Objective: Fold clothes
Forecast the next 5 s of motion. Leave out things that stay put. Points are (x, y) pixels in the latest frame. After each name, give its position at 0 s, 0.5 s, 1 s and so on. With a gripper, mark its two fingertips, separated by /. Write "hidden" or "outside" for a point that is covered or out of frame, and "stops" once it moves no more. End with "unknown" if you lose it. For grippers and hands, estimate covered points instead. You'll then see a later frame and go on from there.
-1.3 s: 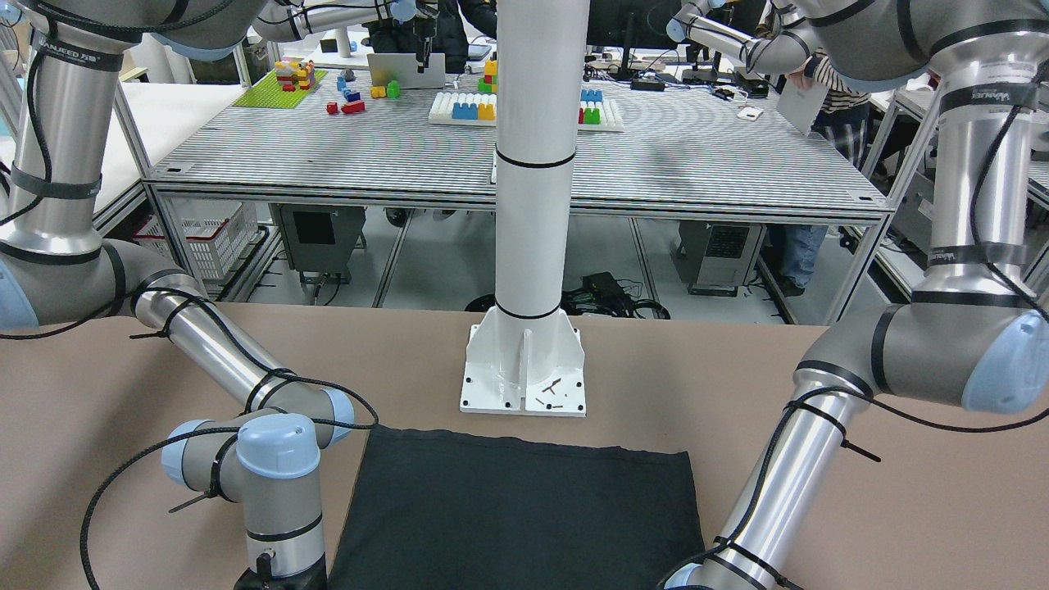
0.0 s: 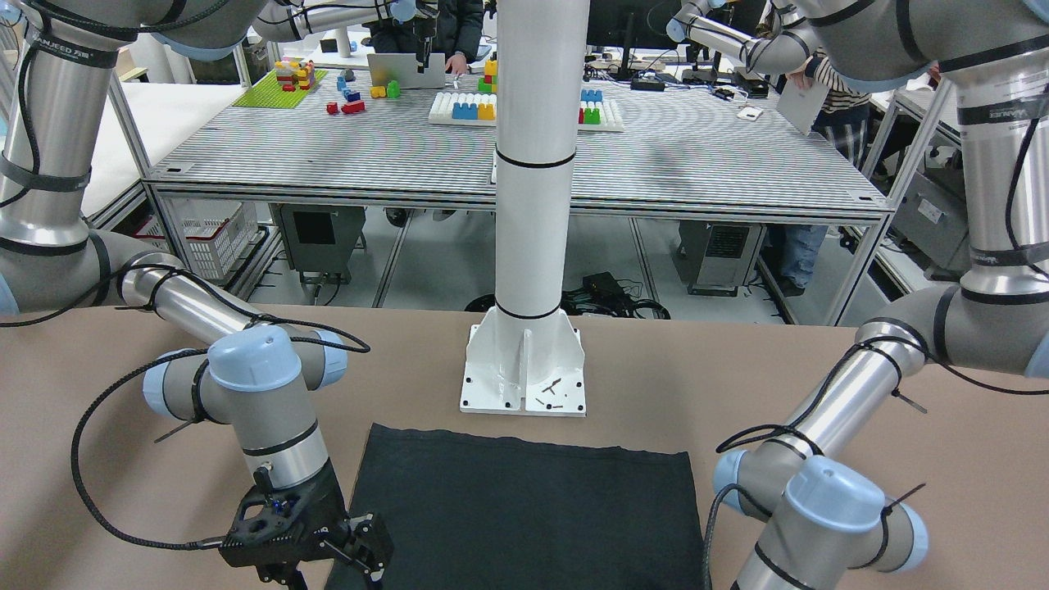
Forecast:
left gripper: (375, 587)/(303, 588) (367, 523)/(305, 530) (363, 469)/(311, 480) (371, 440)/(324, 454) (386, 433)/(339, 447) (395, 429)/(354, 441) (390, 435)/(367, 442) (386, 440)/(379, 442) (393, 437)/(386, 439) (400, 433)/(393, 436) (395, 442)/(388, 444)
right gripper: outside outside (749, 579)/(803, 586) (758, 582)/(812, 587) (760, 583)/(814, 587) (762, 584)/(816, 587) (763, 584)/(817, 588) (763, 583)/(817, 587) (758, 565)/(809, 571) (753, 546)/(800, 556) (699, 487)/(737, 506)

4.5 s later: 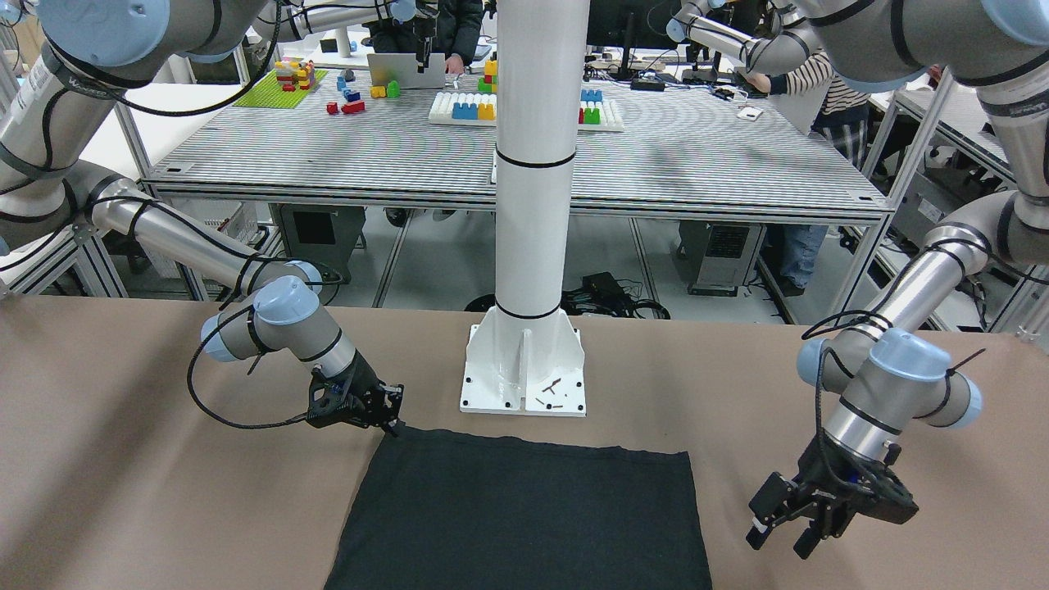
black T-shirt: (521, 531) (521, 531) (521, 531) (521, 531) (521, 531) (521, 528) (518, 517) (515, 506) (513, 495) (511, 484) (510, 513)
left gripper: (400, 433)/(393, 436) (394, 442)/(388, 444) (393, 446)/(387, 447) (393, 448)/(388, 449) (394, 449)/(389, 451) (398, 441)/(393, 443) (405, 409)/(400, 411) (412, 376)/(407, 379) (416, 349)/(412, 352) (407, 346)/(403, 351) (382, 430)/(378, 435)
right gripper: (752, 546)/(800, 556) (697, 485)/(735, 505) (680, 471)/(717, 488) (672, 467)/(710, 479) (667, 464)/(704, 472) (668, 460)/(697, 465) (657, 429)/(677, 434) (647, 399)/(657, 404) (637, 372)/(640, 377) (631, 361)/(634, 366) (616, 426)/(621, 431)

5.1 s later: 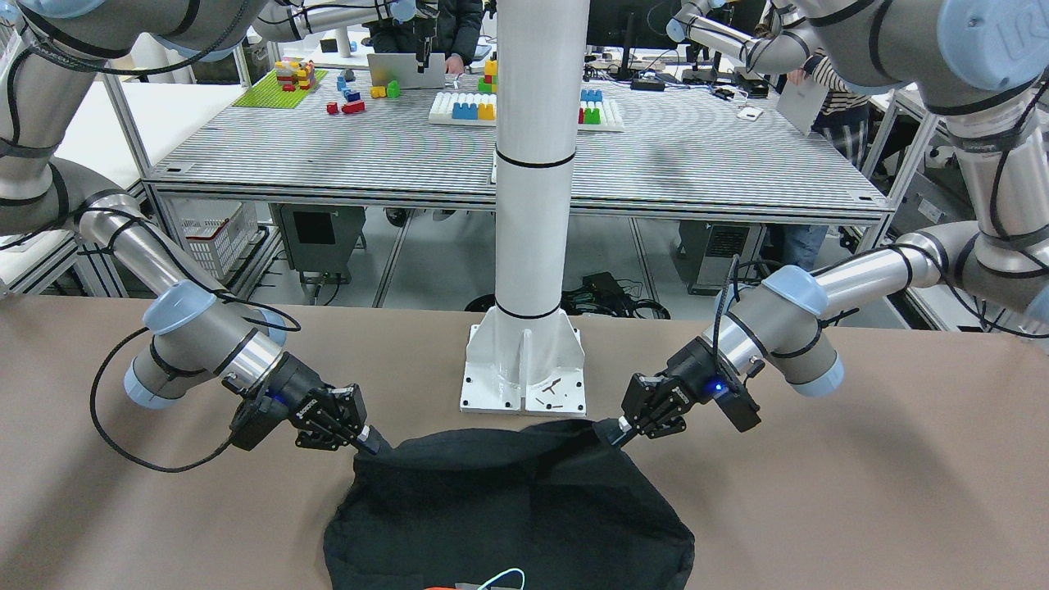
black T-shirt: (510, 520) (508, 535) (506, 551) (505, 562) (506, 567) (506, 572) (506, 574) stops
left gripper: (377, 449)/(372, 454) (345, 502)/(339, 506) (313, 554)/(306, 558) (293, 587)/(285, 588) outside outside outside outside outside outside outside
right gripper: (613, 441)/(618, 446) (651, 498)/(657, 501) (690, 555)/(697, 556) (713, 588)/(721, 588) outside outside outside outside outside outside outside

